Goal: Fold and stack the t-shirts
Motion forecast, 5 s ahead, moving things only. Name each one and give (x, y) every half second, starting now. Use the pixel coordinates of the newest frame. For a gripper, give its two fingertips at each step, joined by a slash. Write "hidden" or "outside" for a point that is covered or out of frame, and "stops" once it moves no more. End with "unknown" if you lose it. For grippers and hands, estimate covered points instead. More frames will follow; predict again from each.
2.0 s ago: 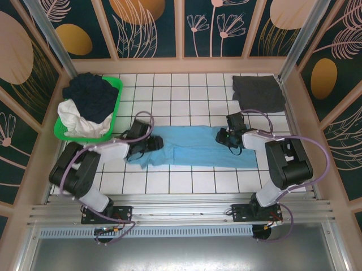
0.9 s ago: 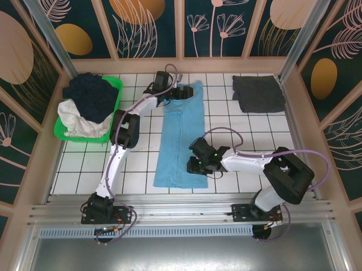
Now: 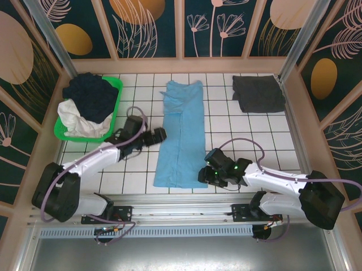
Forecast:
light blue t-shirt: (182, 137) (182, 137) (183, 133) (183, 127) (184, 121) (184, 115) (184, 114) (184, 114) (184, 112) (185, 114) (183, 124)
robot's left gripper: (147, 139)/(163, 134) (153, 183)/(165, 181) (159, 181)/(161, 180) (173, 154)/(173, 154) (167, 124)/(167, 124) (167, 123)/(167, 123) (161, 120)/(168, 118) (157, 120)/(167, 119) (160, 127)/(169, 125) (171, 95)/(180, 95) (165, 106)/(174, 106)
robot's right gripper: (201, 179)/(210, 181) (200, 184)/(208, 185) (203, 185)/(205, 185) (202, 158)/(202, 158) (204, 127)/(204, 127) (203, 122)/(203, 122) (204, 118)/(208, 119) (195, 122)/(199, 123) (198, 116)/(203, 117) (196, 125)/(203, 125) (195, 144)/(201, 144)

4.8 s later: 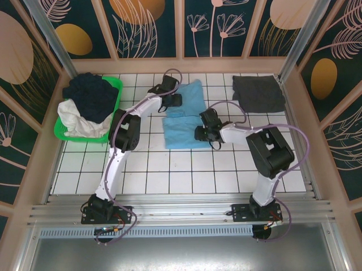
light blue t-shirt: (186, 116) (179, 134) (179, 134) (179, 134) (178, 134) (178, 134) (177, 131) (176, 122) (177, 114) stops
robot's left gripper: (168, 102)/(177, 101) (160, 117)/(169, 116) (151, 126)/(163, 124) (159, 164)/(169, 162) (162, 166)/(171, 164) (164, 167)/(169, 166) (167, 165)/(167, 165) (163, 132)/(163, 132) (158, 111)/(158, 111) (147, 104)/(153, 101) (161, 103)/(166, 102)
robot's right gripper: (198, 135)/(204, 135) (196, 156)/(203, 155) (202, 162)/(211, 163) (202, 164)/(210, 165) (202, 164)/(210, 165) (202, 164)/(209, 165) (199, 158)/(199, 158) (194, 124)/(194, 124) (188, 94)/(189, 94) (187, 86)/(192, 87) (181, 98)/(185, 99)

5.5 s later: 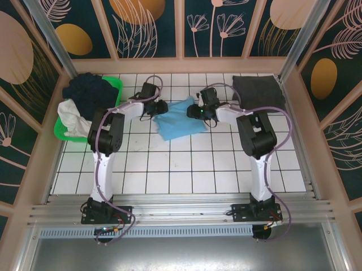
light blue t-shirt: (179, 120) (189, 138) (191, 146) (190, 141) (206, 140) (205, 139) (203, 139) (203, 139) (199, 138) (198, 138) (195, 138)
robot's left gripper: (162, 110)/(166, 109) (177, 151)/(181, 150) (164, 132)/(171, 129) (158, 146)/(164, 144) (193, 153)/(197, 151) (185, 133)/(191, 130) (182, 132)/(187, 131) (185, 130)/(185, 130) (185, 122)/(185, 122) (183, 123)/(183, 123) (181, 120)/(181, 119)
robot's right gripper: (189, 113)/(196, 114) (201, 131)/(209, 132) (184, 126)/(191, 126) (190, 125)/(198, 125) (214, 130)/(223, 132) (204, 141)/(213, 141) (203, 160)/(212, 158) (205, 156)/(213, 154) (206, 155)/(216, 153) (198, 154)/(208, 150) (205, 149)/(205, 149)

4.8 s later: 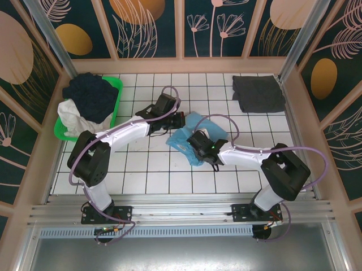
light blue t-shirt: (197, 138) (192, 140) (186, 144) (181, 147) (180, 146) (183, 142) (186, 144) (183, 143) (182, 140) (211, 118) (240, 97)
robot's left gripper: (183, 121)/(183, 121) (175, 123)/(175, 123) (161, 141)/(161, 141) (156, 144)/(156, 144) (153, 152)/(155, 151) (178, 162)/(185, 160) (167, 123)/(176, 121) (165, 138)/(172, 136) (162, 144)/(169, 142) (163, 140)/(170, 138) (158, 131)/(166, 128)
robot's right gripper: (202, 150)/(208, 148) (200, 147)/(200, 147) (189, 159)/(190, 159) (178, 169)/(182, 165) (184, 161)/(189, 157) (199, 142)/(213, 140) (195, 153)/(204, 160) (190, 135)/(198, 141) (191, 134)/(200, 137) (199, 130)/(200, 130) (241, 87)/(241, 87)

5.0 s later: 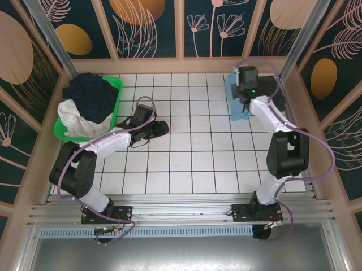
light blue t-shirt: (240, 97) (257, 91) (255, 86) (257, 85) (255, 83) (255, 82) (258, 85) (262, 88) (263, 89) stops
robot's left gripper: (158, 131)/(166, 128) (158, 133)/(166, 131) (158, 136)/(166, 134) (157, 137)/(165, 135) (156, 138)/(164, 136) (156, 139)/(164, 137) (156, 139)/(164, 137) (156, 138)/(164, 136) (155, 141)/(163, 139) stops
robot's right gripper: (242, 87)/(242, 87) (268, 82)/(269, 82) (253, 71)/(254, 71) (271, 80)/(272, 80) (253, 69)/(253, 69) (272, 79)/(272, 79) (272, 89)/(279, 91) (252, 88)/(265, 88) (240, 91)/(253, 89) (246, 99)/(249, 98) (254, 98)/(254, 98)

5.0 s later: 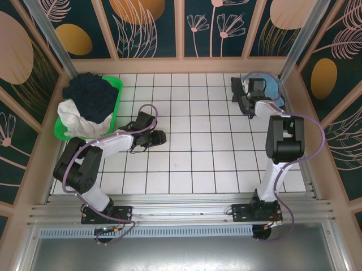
robot's left gripper: (155, 141)/(163, 139) (155, 142)/(163, 140) (155, 141)/(163, 139) (155, 142)/(163, 140) (154, 139)/(162, 137) (136, 124)/(155, 121) (106, 137)/(127, 135) (103, 129)/(124, 126) (103, 122)/(123, 119) (99, 123)/(120, 120) (98, 122)/(118, 120)
robot's right gripper: (254, 98)/(254, 98) (245, 107)/(251, 105) (253, 96)/(262, 96) (246, 102)/(264, 102) (247, 94)/(264, 95) (252, 94)/(271, 97) (250, 128)/(269, 134) (246, 125)/(265, 129) (249, 122)/(268, 126) stops

